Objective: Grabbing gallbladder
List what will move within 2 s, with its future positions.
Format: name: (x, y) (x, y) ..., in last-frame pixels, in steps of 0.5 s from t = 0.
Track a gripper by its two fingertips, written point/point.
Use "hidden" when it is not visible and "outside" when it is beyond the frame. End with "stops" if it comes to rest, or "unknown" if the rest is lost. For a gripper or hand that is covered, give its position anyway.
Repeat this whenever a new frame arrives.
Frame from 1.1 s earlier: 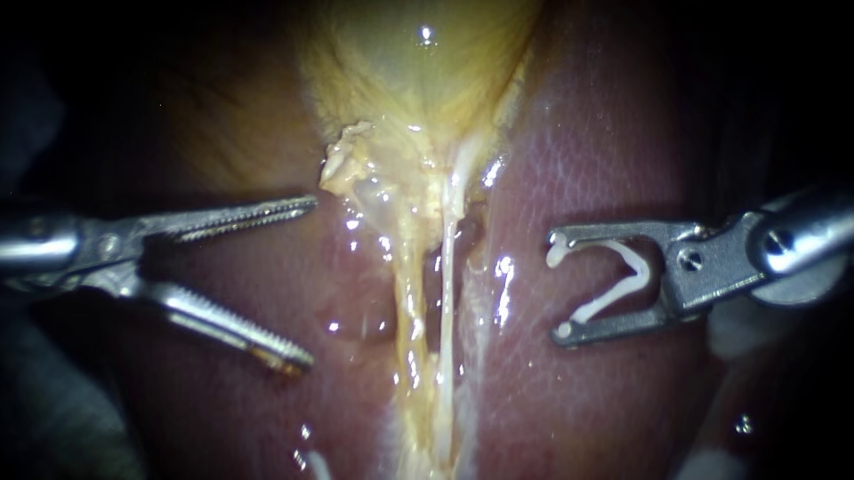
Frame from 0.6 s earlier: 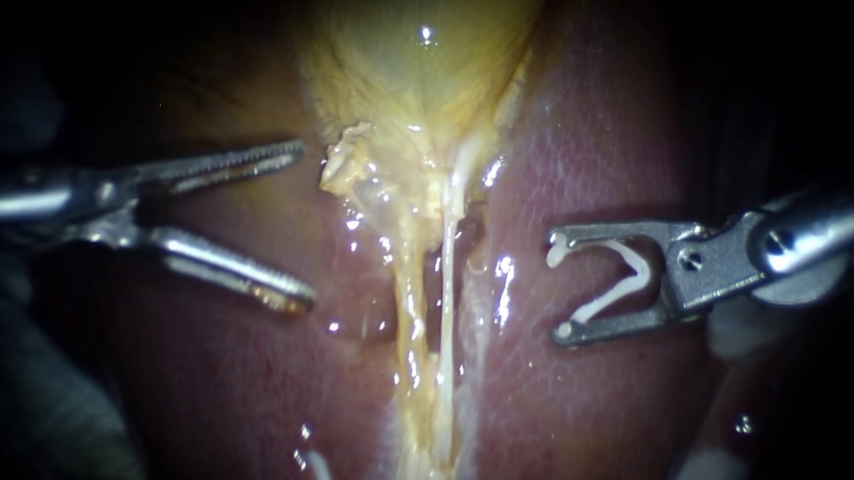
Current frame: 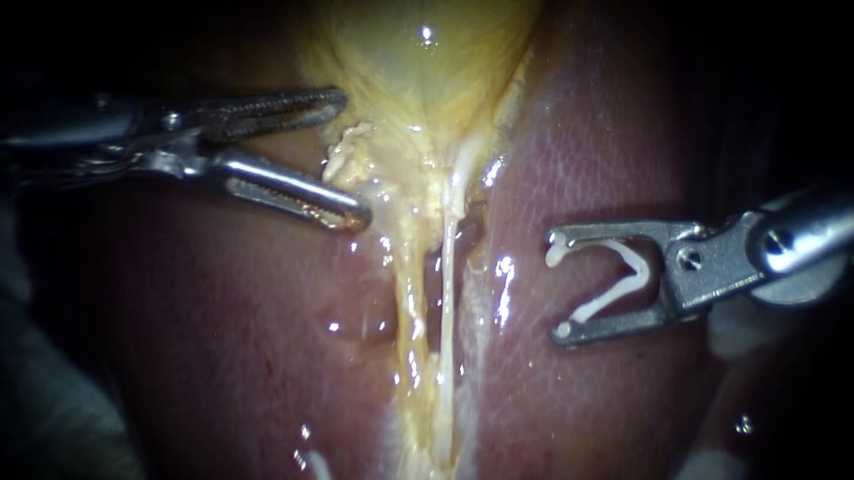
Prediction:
left gripper: (343, 99)/(368, 219) (368, 134)/(383, 220) (376, 139)/(394, 219) (381, 149)/(390, 201) (385, 159)/(387, 184)

